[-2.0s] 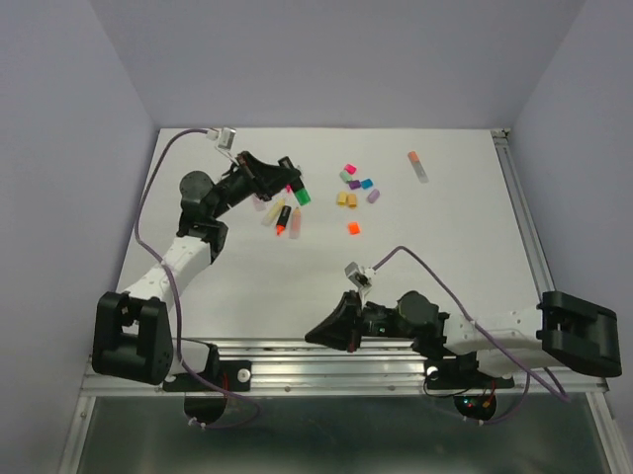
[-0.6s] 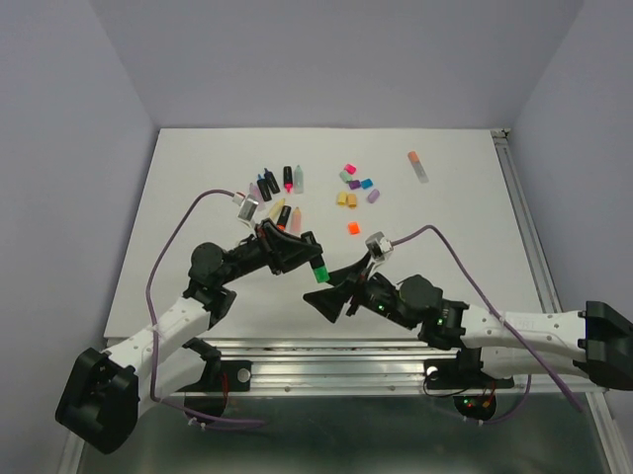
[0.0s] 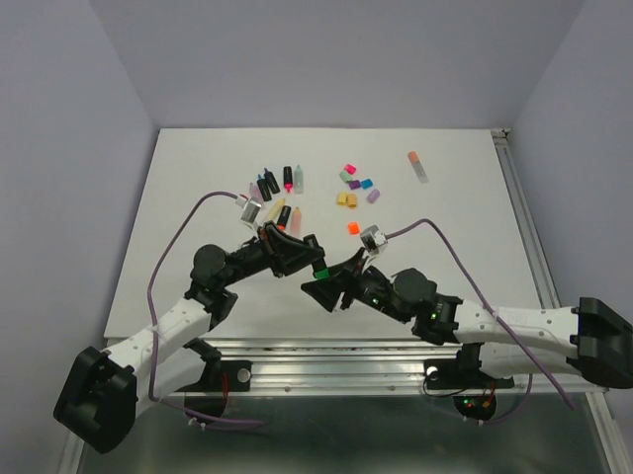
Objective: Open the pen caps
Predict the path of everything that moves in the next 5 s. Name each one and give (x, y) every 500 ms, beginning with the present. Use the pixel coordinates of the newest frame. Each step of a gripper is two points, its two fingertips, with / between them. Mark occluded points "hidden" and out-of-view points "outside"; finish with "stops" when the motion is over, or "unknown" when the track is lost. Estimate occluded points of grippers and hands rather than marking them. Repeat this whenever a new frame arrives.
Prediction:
black highlighter with green tip: (315, 255) (315, 255) (316, 254) (291, 192) (284, 187) (283, 203) (289, 203) stops
bright green cap: (321, 276) hidden hidden hidden hidden hidden hidden hidden (366, 224) stops
robot's left gripper: (323, 248)/(323, 250) (323, 248)/(323, 250) (322, 247)/(323, 250) (306, 190)/(308, 190) (286, 175)/(288, 174) (283, 208)/(287, 206) (287, 210)/(292, 209) (292, 197)/(296, 196) (290, 196)/(295, 196) (285, 197)/(304, 196) (291, 184)/(321, 184)
robot's right gripper: (301, 282)/(312, 271) (299, 279)/(305, 273) (300, 279)/(302, 276) (303, 321)/(304, 318) (308, 330)/(310, 326) (339, 257)/(343, 257) (366, 221)/(372, 223) (367, 218)/(378, 220) (361, 207)/(391, 212) (398, 156)/(428, 164) (398, 152)/(426, 154)

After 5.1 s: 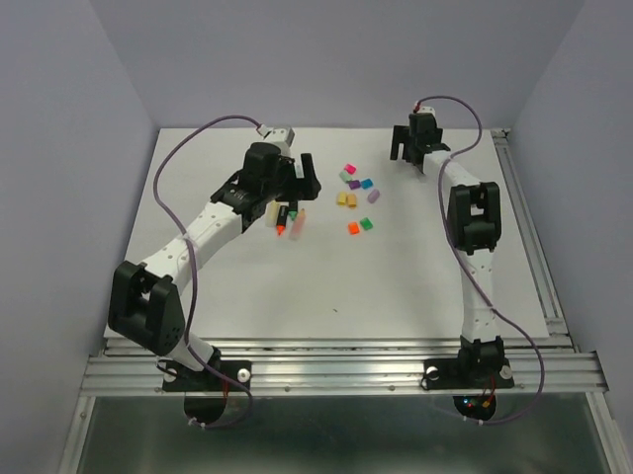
grey highlighter with orange tip: (419, 169) (419, 169) (417, 177) (410, 215) (367, 258) (357, 271) (353, 271) (349, 274) (346, 280) (343, 281) (333, 284)
robot's left gripper: (289, 186)/(320, 186) (285, 205)/(315, 205) (288, 210)/(317, 210) (319, 243)/(341, 248) (358, 265)/(376, 275) (363, 270)/(366, 270) (362, 266)/(365, 268) (357, 267)/(359, 268) (358, 269)/(361, 270) (356, 268)/(357, 270) (344, 277)/(346, 278)
robot's right gripper: (399, 153)/(426, 154) (405, 154)/(423, 156) (415, 159)/(420, 160) (404, 202)/(411, 205) (364, 239)/(369, 242) (360, 247)/(365, 251) (347, 238)/(365, 251) (333, 241)/(352, 247) (331, 246)/(341, 243) (336, 242)/(338, 241) (348, 197)/(353, 196)

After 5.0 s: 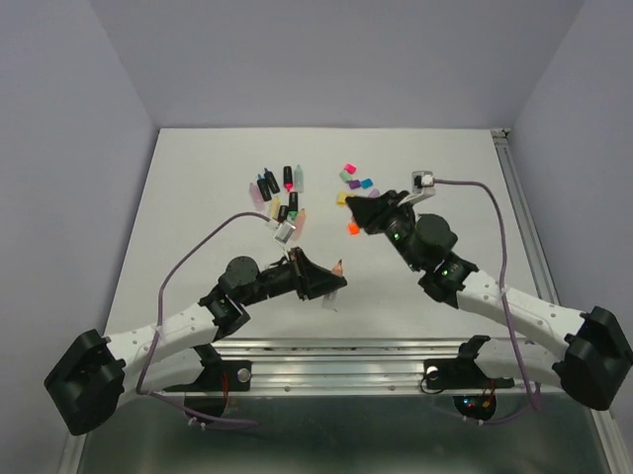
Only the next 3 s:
grey highlighter with orange tip: (333, 284) (330, 280) (305, 234) (298, 229) (288, 242) (283, 246) (283, 247)
robot's left gripper: (344, 277)/(346, 278) (338, 273)/(341, 273) (306, 235)/(310, 234) (298, 234)/(303, 233) (282, 245)/(287, 244) (266, 229)/(295, 224) (214, 227)/(243, 207)
robot's right gripper: (348, 196)/(354, 196) (376, 182)/(382, 184) (378, 208)/(384, 210) (371, 203)/(396, 210) (381, 194)/(410, 206) (398, 207)/(427, 222) (441, 228)/(469, 250)

